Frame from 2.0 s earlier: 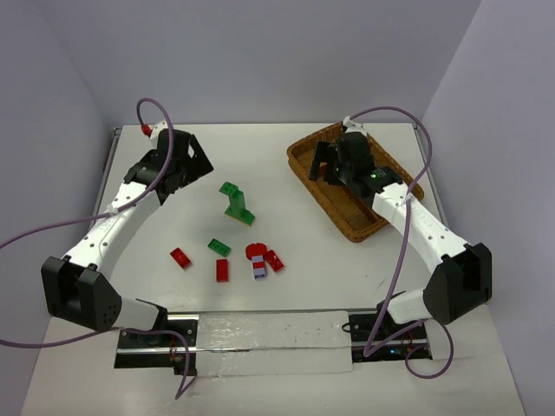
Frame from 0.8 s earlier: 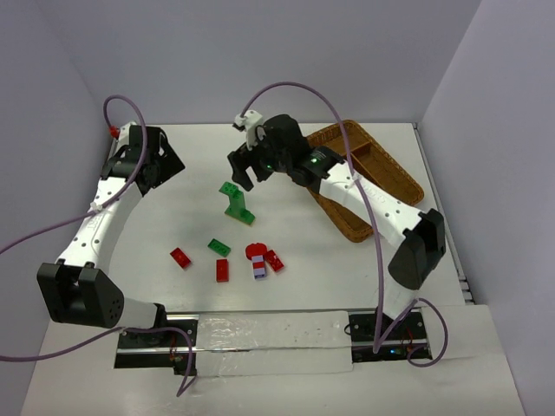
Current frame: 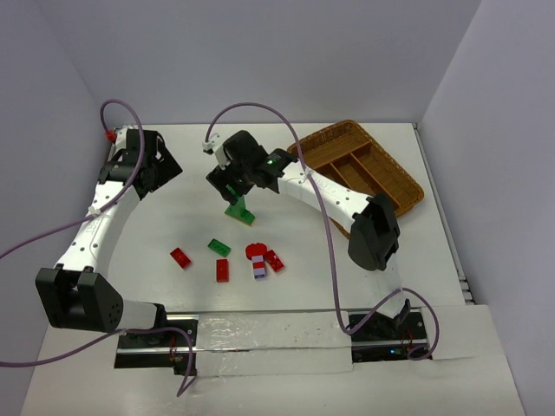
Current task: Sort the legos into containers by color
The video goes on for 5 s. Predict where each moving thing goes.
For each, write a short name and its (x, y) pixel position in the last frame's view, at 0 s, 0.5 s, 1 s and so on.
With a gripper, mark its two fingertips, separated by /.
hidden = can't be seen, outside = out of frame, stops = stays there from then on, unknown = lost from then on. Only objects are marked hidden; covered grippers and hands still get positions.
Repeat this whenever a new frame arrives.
green rectangular lego brick: (229, 189) (229, 189) (229, 189) (228, 188) (232, 188) (232, 189) (231, 189) (230, 188) (229, 186) (234, 184) (242, 176)
small green square lego brick: (236, 195) (236, 195) (236, 195) (234, 194) (238, 194) (238, 195) (237, 194) (236, 194) (235, 193) (239, 190) (247, 185)
small green square lego brick: (237, 200) (237, 200) (237, 200) (234, 200) (238, 199) (239, 200) (238, 199) (237, 199) (236, 199) (240, 196) (246, 190)
robot's left gripper: (147, 190)/(173, 172) (146, 190)/(172, 173) (146, 191)/(173, 175) (146, 196)/(173, 179) (146, 197)/(173, 181) (147, 197)/(174, 181) (147, 197)/(174, 181) (147, 197)/(174, 181) (147, 197)/(174, 181) (169, 210)/(194, 197) (191, 206)/(214, 198)
robot's right gripper: (224, 198)/(240, 180) (221, 199)/(235, 183) (226, 198)/(233, 189) (225, 196)/(232, 189) (229, 194)/(237, 187) (230, 195)/(238, 188) (226, 196)/(238, 185) (223, 194)/(238, 180) (227, 189)/(233, 184) (230, 188)/(238, 182) (238, 179)/(247, 175)

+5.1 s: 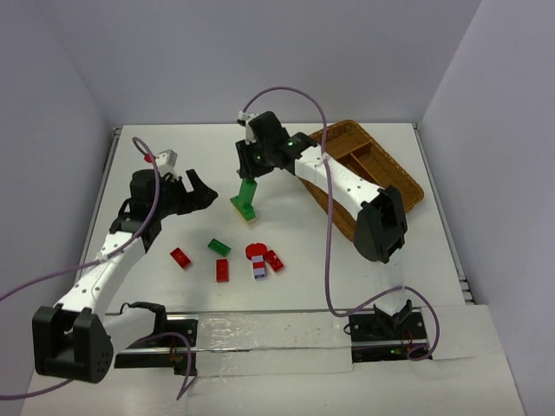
green rectangular lego brick: (245, 173) (263, 164) (286, 155) (306, 148) (322, 143) (321, 160) stops
small green square lego brick: (250, 183) (249, 182) (242, 186) (238, 189) stops
robot's left gripper: (195, 198)/(216, 193) (215, 185)/(236, 197) (216, 179)/(238, 193) (189, 152)/(217, 150) (185, 175)/(213, 168) (186, 173)/(214, 166) (183, 173)/(212, 165) (174, 167)/(204, 159) stops
robot's right gripper: (242, 176)/(251, 172) (243, 174)/(251, 172) (252, 164)/(260, 163) (319, 142)/(328, 143) (316, 141)/(325, 143) (304, 135)/(321, 140) (264, 164)/(282, 160) (231, 187)/(249, 175) (233, 191)/(249, 179) (231, 193)/(246, 182) (228, 192)/(245, 181)

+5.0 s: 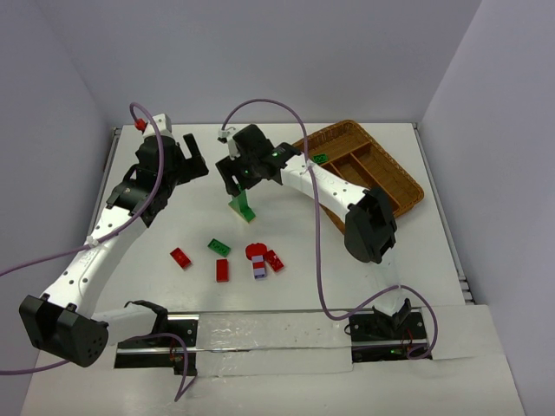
small green square lego brick: (238, 189) (239, 189) (241, 188) (248, 184) (254, 180) (257, 178) (255, 177) (254, 175) (256, 171) (262, 167) (287, 167)
small green square lego brick: (240, 195) (240, 195) (241, 194) (246, 190) (250, 185) (252, 184) (251, 182) (251, 180) (251, 175) (257, 171) (284, 171)
green lego stack with yellow base: (242, 209) (242, 209) (241, 209) (240, 208) (242, 204) (241, 203) (238, 203) (237, 202) (235, 203) (233, 204) (234, 198)
robot's left gripper: (173, 168)/(202, 160) (173, 168)/(202, 160) (173, 170)/(203, 162) (194, 183)/(222, 182) (222, 189)/(243, 198) (235, 184)/(255, 196) (239, 179)/(257, 190) (242, 180)/(252, 185) (241, 179)/(249, 183) (238, 180)/(245, 184) (228, 175)/(236, 176)
robot's right gripper: (228, 193)/(245, 181) (230, 196)/(246, 185) (234, 194)/(243, 188) (248, 182)/(256, 180) (251, 178)/(257, 179) (248, 178)/(254, 179) (247, 178)/(254, 179) (244, 175)/(250, 177) (244, 173)/(249, 176) (249, 166)/(254, 169) (289, 163)/(298, 164)

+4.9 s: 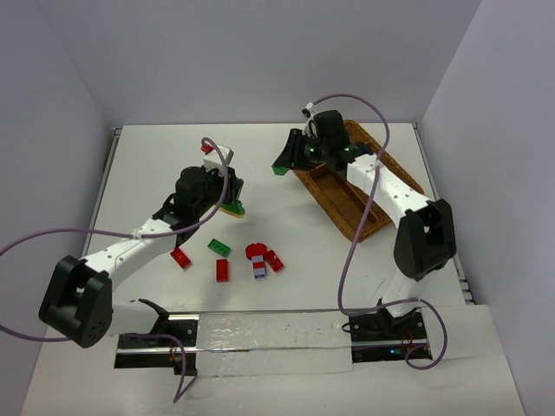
small green square lego brick: (283, 166) (304, 172) (302, 173) (291, 176) (280, 180) (276, 181) (275, 183) (274, 183) (271, 185) stops
small green square lego brick: (279, 170) (301, 176) (299, 178) (287, 181) (275, 184) (271, 185) (270, 188) (269, 187) (266, 189) stops
green lego stack with yellow base: (233, 201) (236, 188) (232, 211) stops
robot's left gripper: (233, 177)/(241, 180) (231, 168)/(239, 168) (222, 192)/(247, 191) (238, 175)/(261, 183) (255, 184)/(270, 201) (263, 182)/(276, 197) (267, 184)/(274, 192) (266, 184)/(272, 190) (263, 185)/(269, 191) stops
robot's right gripper: (276, 164)/(284, 166) (298, 170)/(307, 171) (296, 173)/(305, 174) (280, 176)/(288, 177) (269, 178)/(274, 181) (267, 181)/(272, 184) (264, 184)/(269, 187) (264, 183)/(269, 186) (262, 179)/(270, 184) stops

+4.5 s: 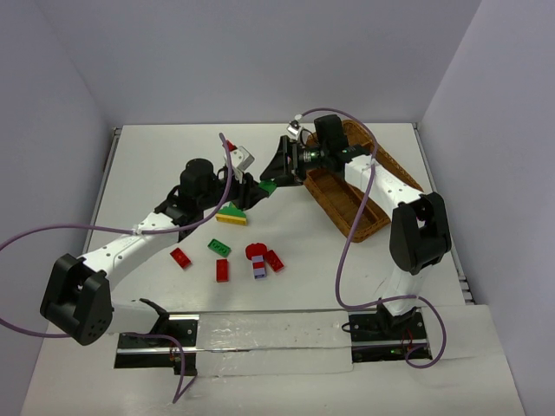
small green square lego brick: (270, 185) (269, 184) (268, 184) (266, 183) (264, 181) (265, 178) (279, 165) (305, 151) (324, 152) (334, 141) hidden
robot's left gripper: (262, 186)/(268, 192) (261, 185)/(267, 192) (260, 185)/(266, 191) (260, 185)/(266, 191) (259, 183)/(265, 189) (257, 183)/(263, 189) (254, 186)/(261, 192) (256, 178)/(263, 183) (279, 151)/(288, 152) (290, 153)/(298, 154) (297, 150)/(306, 152)
robot's right gripper: (261, 178)/(271, 184) (264, 178)/(272, 183) (264, 180)/(272, 185) (264, 183)/(269, 186) (263, 181)/(267, 184) (264, 181)/(267, 186) (271, 167)/(274, 172) (306, 142)/(315, 144) (322, 140)/(331, 142) (317, 145)/(335, 151) (317, 154)/(333, 160)

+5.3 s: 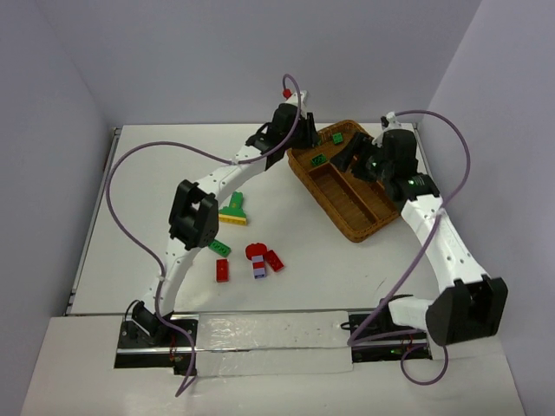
small green square lego brick: (315, 140) (320, 154) (323, 161) (323, 161) (323, 161) (323, 161) (323, 161) (323, 161) (323, 161) hidden (323, 161)
robot's left gripper: (310, 138)/(318, 138) (303, 140)/(326, 140) (231, 129)/(261, 127) (185, 209)/(209, 200) (204, 255)/(224, 241) (209, 259)/(227, 246) (211, 255)/(231, 239) (214, 248)/(233, 233) (221, 247)/(232, 238) (215, 224)/(222, 218) (265, 146)/(274, 142)
robot's right gripper: (333, 159)/(351, 166) (342, 167)/(363, 174) (293, 177)/(315, 176) (267, 223)/(288, 215) (271, 214)/(293, 208) (272, 212)/(294, 205) (271, 212)/(294, 206) (271, 213)/(294, 206) (272, 212)/(294, 206) (281, 203)/(304, 199) (333, 166)/(357, 171)

